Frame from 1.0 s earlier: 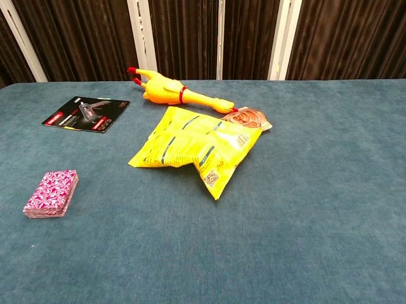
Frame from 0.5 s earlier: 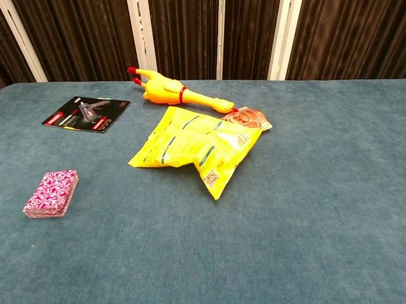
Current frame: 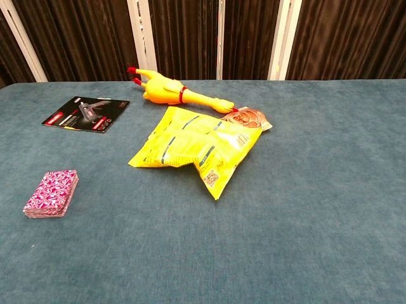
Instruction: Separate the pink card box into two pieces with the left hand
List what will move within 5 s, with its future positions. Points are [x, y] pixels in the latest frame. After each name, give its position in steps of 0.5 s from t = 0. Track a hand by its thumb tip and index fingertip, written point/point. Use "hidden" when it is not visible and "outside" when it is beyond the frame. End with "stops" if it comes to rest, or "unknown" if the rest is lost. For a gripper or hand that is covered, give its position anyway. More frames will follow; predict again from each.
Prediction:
pink card stack: [51, 191] [51, 191] [51, 191] [52, 191] [55, 191] [49, 173] [11, 183] [5, 198] stops
pink card stack: [52, 194] [52, 194] [52, 194] [53, 194] [55, 193] [49, 175] [12, 185] [6, 201] stops
left robot hand: outside [3, 213]/[40, 155] [23, 215]/[55, 162] [39, 218]/[67, 168] [43, 213]/[66, 171] [35, 196]/[60, 153] [0, 206]/[22, 163] [0, 220]/[16, 178] [0, 224]/[15, 182] [0, 224]/[16, 181] [0, 222]/[19, 181]

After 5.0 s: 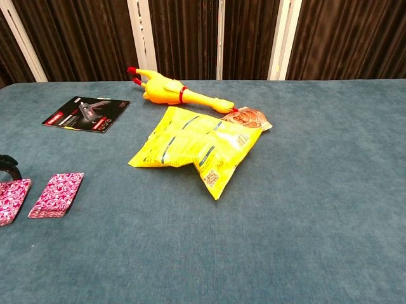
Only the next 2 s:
pink card stack: [5, 199] [16, 192] [67, 188] [100, 190] [111, 194]
left robot hand: [0, 222]/[19, 181] [1, 216]/[29, 171] [55, 212]/[79, 166] [88, 213]/[111, 168] [88, 206]/[115, 148]

